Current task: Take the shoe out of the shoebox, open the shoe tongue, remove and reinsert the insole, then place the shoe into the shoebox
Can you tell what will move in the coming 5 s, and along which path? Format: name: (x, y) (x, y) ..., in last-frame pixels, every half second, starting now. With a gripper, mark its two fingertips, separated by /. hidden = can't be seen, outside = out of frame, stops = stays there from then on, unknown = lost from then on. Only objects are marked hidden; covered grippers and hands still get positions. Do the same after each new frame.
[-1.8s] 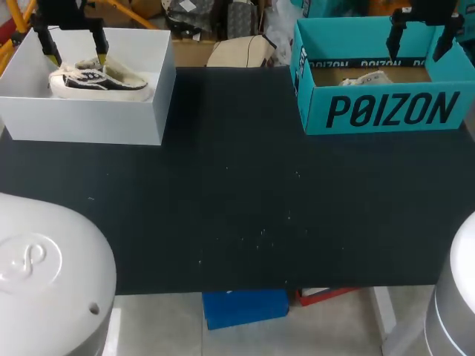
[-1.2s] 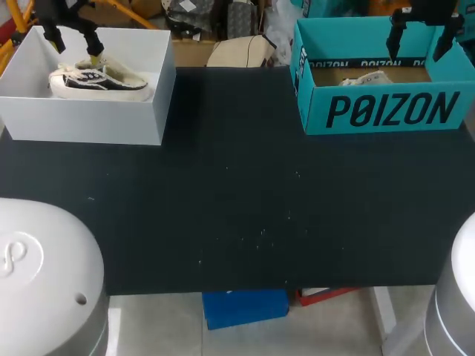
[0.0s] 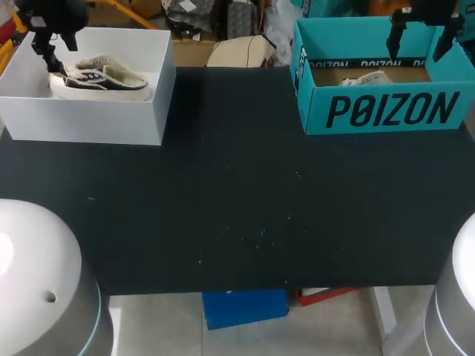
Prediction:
black and white canvas sneaker: (99, 82) (99, 82) (99, 82) (99, 82) (99, 82) (96, 73) (103, 34) (164, 56) (216, 85) (226, 137) (227, 153)
robot's left gripper: (74, 51)/(66, 75) (81, 55)/(73, 75) (97, 62)/(91, 78) (102, 81)/(98, 92) (104, 91)/(101, 96) (100, 78)/(100, 78) (109, 39)/(109, 40) (179, 39)/(179, 40) (233, 97)/(233, 98) (238, 149)/(238, 150) (235, 173)/(235, 174)

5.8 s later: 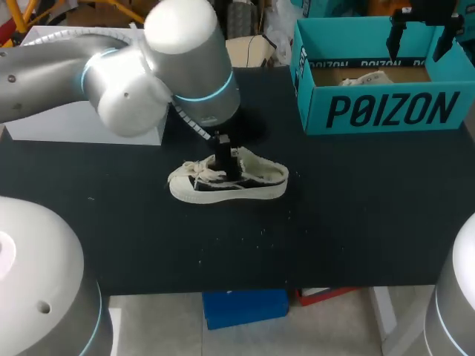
robot's left gripper: (238, 148)/(239, 178) (192, 134)/(194, 167) (160, 134)/(156, 168) stops
robot's right gripper: (394, 61)/(431, 60) (394, 61)/(431, 60) (394, 61)/(431, 60) (372, 58)/(408, 54) (324, 109)/(353, 89) (335, 116)/(353, 89) (336, 118)/(354, 90) (324, 119)/(337, 90) (303, 159)/(307, 128) (287, 173)/(292, 145) (279, 178)/(282, 151)

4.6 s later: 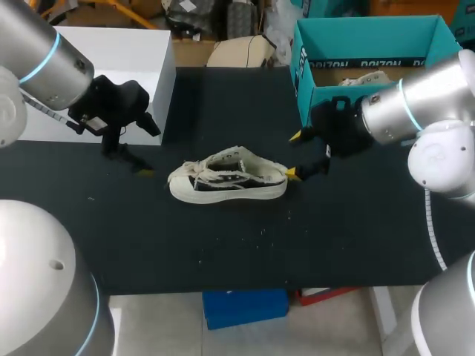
robot's left gripper: (158, 135)/(154, 169) (158, 135)/(154, 169) (158, 135)/(154, 169) (158, 135)/(154, 169) (158, 135)/(154, 169) (158, 135)/(154, 169) (162, 125)/(171, 156) (175, 129)/(187, 158) (165, 136)/(188, 158) (158, 142)/(193, 154) (170, 142)/(211, 145)
robot's right gripper: (285, 174)/(290, 147) (278, 179)/(280, 151) (276, 184)/(277, 156) (269, 190)/(270, 162) (265, 195)/(265, 167) (264, 197)/(262, 173) stops

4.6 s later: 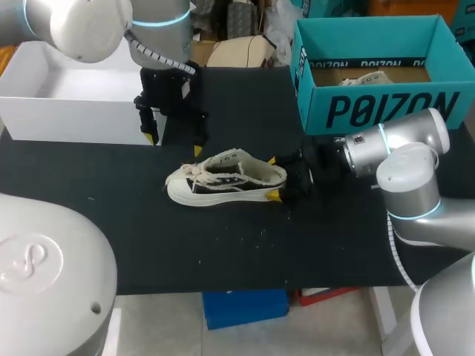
robot's left gripper: (158, 143)/(195, 152) (172, 142)/(213, 143) (179, 134)/(219, 136) (195, 139)/(235, 139) (201, 148)/(240, 152) (222, 156)/(258, 163) (219, 165)/(253, 175) (211, 168)/(244, 179) (215, 169)/(233, 175) (218, 167)/(227, 170) (227, 166)/(228, 166)

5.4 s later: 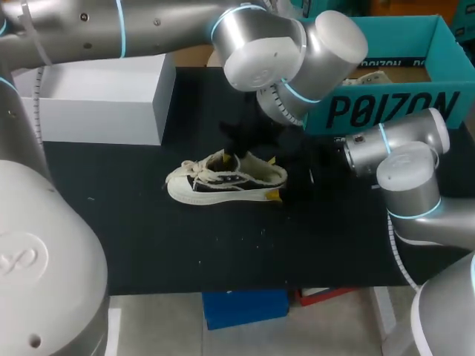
robot's left gripper: (225, 158)/(226, 159) (209, 156)/(210, 156) (192, 163)/(197, 164) (162, 155)/(191, 161) (148, 167)/(181, 173) (145, 174)/(177, 179) (159, 154)/(195, 160) (214, 137)/(225, 141) (225, 138)/(225, 138) (222, 150)/(222, 150) (225, 148)/(225, 148)

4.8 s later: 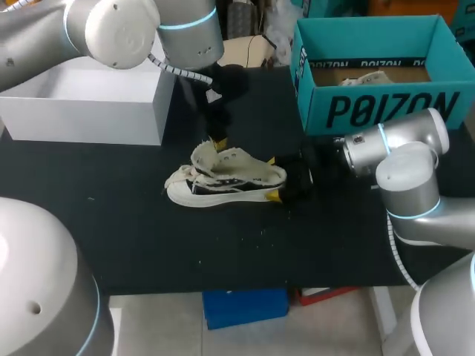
robot's left gripper: (223, 149)/(223, 149) (237, 143)/(237, 143) (244, 151)/(244, 151) (236, 161)/(236, 161) (235, 167)/(235, 167) (233, 179)/(233, 179) (238, 187)/(238, 187) (239, 193)/(239, 193) (239, 195)/(239, 195) (239, 195)/(239, 197) (238, 189)/(239, 197)

